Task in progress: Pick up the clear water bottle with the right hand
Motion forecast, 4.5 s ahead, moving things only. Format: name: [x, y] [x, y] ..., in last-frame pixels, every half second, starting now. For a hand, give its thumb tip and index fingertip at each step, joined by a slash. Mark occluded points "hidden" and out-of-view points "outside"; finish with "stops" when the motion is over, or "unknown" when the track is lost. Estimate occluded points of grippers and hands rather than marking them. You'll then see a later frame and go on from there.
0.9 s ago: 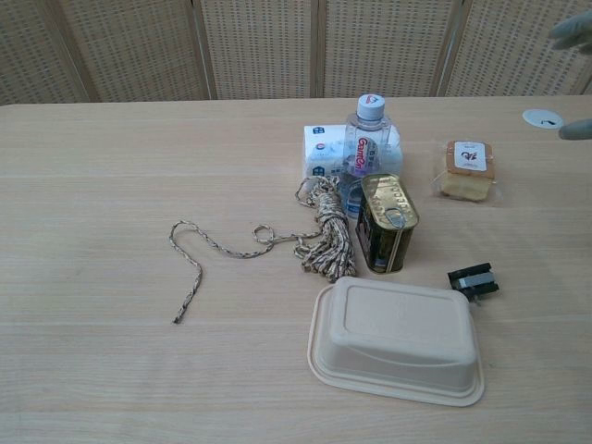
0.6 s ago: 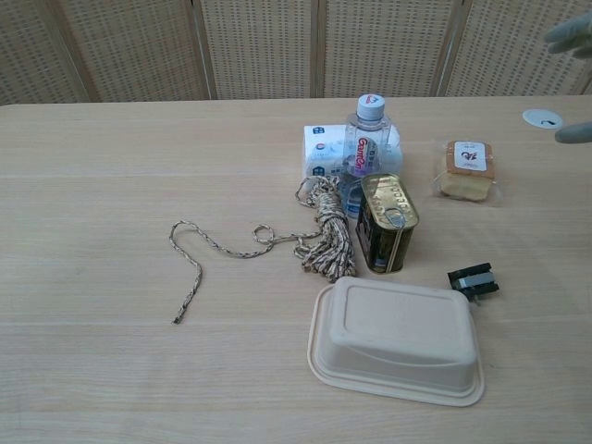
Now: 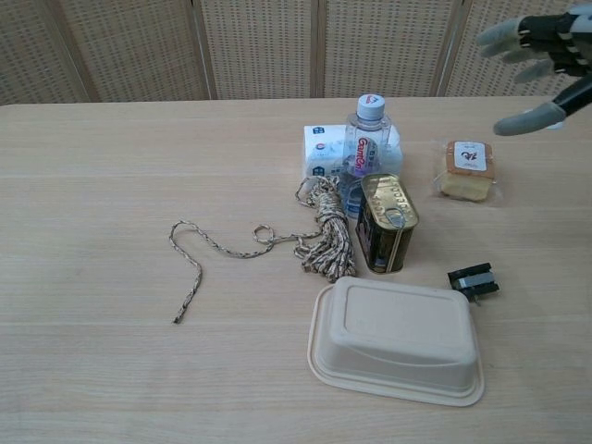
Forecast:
clear water bottle: [364, 157] [364, 157] [364, 157] [364, 157] [364, 158] [361, 160] [356, 160] [354, 165] [375, 138] [383, 62]
white and blue tissue pack: [352, 155] [352, 155] [352, 155] [350, 155] [339, 156] stops
right robot hand: [495, 129]/[477, 40] [434, 117]/[426, 56] [394, 141]/[393, 92] [364, 157]/[365, 107] [347, 150]/[348, 107] [354, 153]/[351, 113] [345, 153]/[340, 112] [335, 153]/[338, 120] [356, 122]/[365, 93] [371, 26]/[385, 17]

